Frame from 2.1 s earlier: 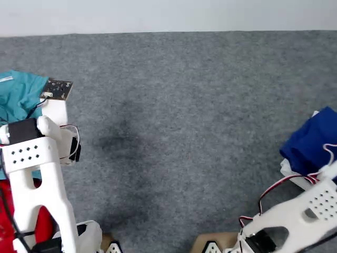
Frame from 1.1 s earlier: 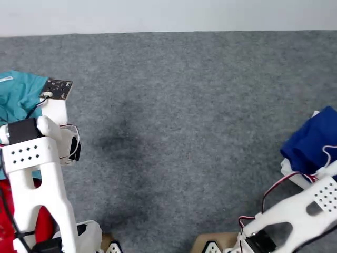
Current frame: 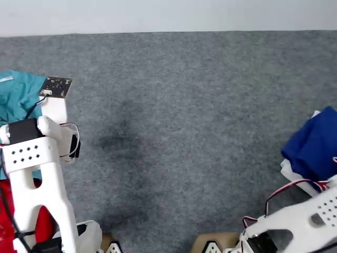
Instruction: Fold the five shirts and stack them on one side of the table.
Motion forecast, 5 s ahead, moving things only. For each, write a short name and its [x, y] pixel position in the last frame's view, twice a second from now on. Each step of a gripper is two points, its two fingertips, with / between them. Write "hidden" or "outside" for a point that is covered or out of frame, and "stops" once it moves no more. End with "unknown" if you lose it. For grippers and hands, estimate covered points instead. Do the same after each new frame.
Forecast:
red t-shirt: [18, 203] [18, 203] [18, 203] [18, 203] [17, 202] [28, 192] [58, 172] [89, 152] [75, 132] [54, 152] [49, 158]
teal t-shirt: [16, 122] [16, 122] [16, 122] [16, 122] [16, 123] [21, 124] [30, 125] [39, 126] [34, 117] [30, 115] [30, 116]
folded dark blue shirt: [325, 151] [323, 153] [321, 155] stops
left gripper: [57, 148]/[52, 147] [57, 148]/[52, 147] [57, 149]/[52, 147] [58, 148]/[51, 147] [42, 140]/[30, 139] [29, 132]/[17, 132] [48, 118]/[38, 117] [66, 103]/[60, 102] [37, 92]/[32, 91] outside outside
right gripper: outside outside [311, 141]/[325, 137] [309, 122]/[323, 119] [302, 132]/[314, 130] [288, 159]/[297, 157] [283, 167]/[292, 165] [279, 175]/[286, 173] [275, 185]/[282, 183] stops

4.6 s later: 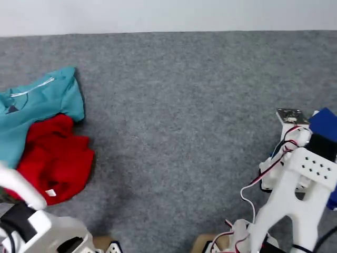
red t-shirt: [50, 158] [49, 158] [49, 157] [64, 144] [73, 144] [75, 151] [75, 151] [75, 151] [74, 152] [91, 141] [112, 128]
teal t-shirt: [29, 115] [30, 116] [30, 117] [33, 119] [37, 119] [41, 117] [41, 117] [41, 117] [41, 117] [45, 117] [49, 118]
left gripper: outside outside [66, 115]/[54, 112] [70, 96]/[63, 94] [84, 53]/[77, 52] [82, 28]/[74, 27] [11, 104]/[2, 105] [8, 124]/[1, 126] [5, 145]/[0, 146] stops
right gripper: [274, 187]/[281, 186] [274, 187]/[281, 186] [274, 187]/[281, 186] [271, 192]/[278, 190] [270, 194]/[276, 192] [261, 186]/[268, 184] [216, 152]/[225, 147] [167, 141]/[177, 133] [119, 130]/[130, 119] [126, 107]/[135, 97] [147, 80]/[154, 74]

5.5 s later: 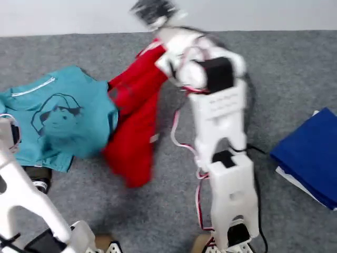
red t-shirt: [134, 115] [157, 110] [181, 105] [204, 100] [214, 100] [217, 100] [208, 102] [186, 107] [171, 122] [156, 136] [146, 145]
teal t-shirt: [54, 119] [56, 120] [58, 122] [61, 124] [53, 121] [40, 117] stops
left gripper: [6, 145]/[1, 147] [40, 146]/[34, 147] [73, 147]/[67, 147] [107, 149]/[100, 147] [76, 143]/[71, 142] [29, 129]/[24, 129] outside outside outside outside [42, 116]/[36, 116]
right gripper: [168, 54]/[173, 50] [194, 47]/[199, 43] [219, 40]/[224, 36] [244, 33]/[250, 30] [258, 32]/[263, 28] [262, 32]/[267, 28] [237, 37]/[243, 34] [188, 52]/[194, 49] [187, 77]/[195, 71] [186, 102]/[196, 94] [187, 127]/[198, 118]

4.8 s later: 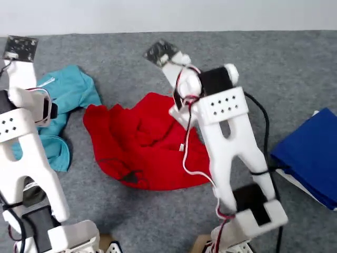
red t-shirt: [146, 145] [146, 145] [146, 142] [146, 136] [146, 129] [146, 132] [146, 135] [146, 138] [146, 138] [146, 135] [146, 133]
left gripper: [41, 115]/[35, 115] [44, 119]/[37, 118] [45, 121]/[39, 120] [45, 121]/[39, 120] [45, 121]/[39, 120] [48, 122]/[41, 121] [50, 122]/[44, 121] [53, 122]/[46, 121] [53, 122]/[46, 121] [51, 117]/[44, 116] [55, 109]/[47, 109]
right gripper: [185, 117]/[197, 108] [190, 141]/[200, 133] [195, 148]/[204, 141] [201, 129]/[207, 123] [206, 110]/[211, 106] [203, 135]/[208, 130] [199, 160]/[205, 154] [195, 184]/[202, 178] [196, 183]/[201, 178] [203, 164]/[208, 160] [212, 143]/[218, 138]

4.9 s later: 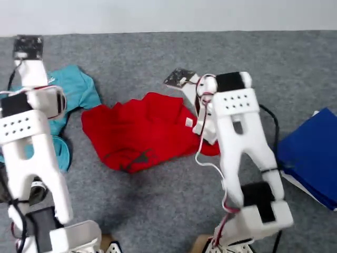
red t-shirt: [145, 132] [151, 136] [156, 140] [159, 137] [158, 108] [155, 87] [148, 109] [141, 131] [159, 122] [173, 108] [172, 105]
left gripper: [48, 110]/[40, 110] [83, 106]/[76, 106] [119, 103]/[113, 102] [137, 89]/[132, 86] [122, 29]/[117, 27] [78, 3]/[68, 0] [46, 41]/[40, 42] [15, 80]/[11, 83] [61, 62]/[56, 62] [113, 32]/[108, 30] [118, 19]/[112, 17]
right gripper: [212, 140]/[217, 135] [216, 154]/[221, 150] [220, 169]/[225, 165] [230, 171]/[234, 167] [233, 137]/[237, 133] [243, 98]/[249, 93] [272, 96]/[278, 94] [302, 95]/[308, 95] [288, 80]/[294, 77] [262, 68]/[267, 65] [249, 60]/[254, 57]

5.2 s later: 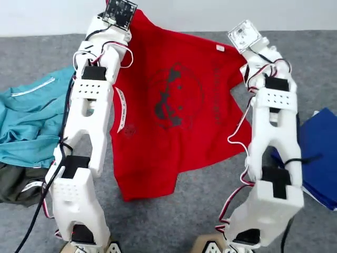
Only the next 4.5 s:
red t-shirt: [171, 104] [171, 108] [171, 111] [171, 123] stops
left gripper: [115, 13]/[109, 12] [111, 25]/[105, 23] [109, 45]/[102, 41] [100, 64]/[82, 55] [97, 79]/[80, 71] [96, 104]/[82, 98] [92, 119]/[81, 115] [85, 129]/[76, 126] [80, 137]/[73, 134] [80, 137]/[73, 134]
right gripper: [245, 55]/[250, 52] [234, 51]/[239, 47] [230, 53]/[238, 46] [238, 76]/[254, 64] [245, 106]/[260, 96] [244, 124]/[259, 116] [245, 133]/[259, 127] [245, 138]/[258, 132] [246, 142]/[257, 138] [249, 143]/[255, 140]

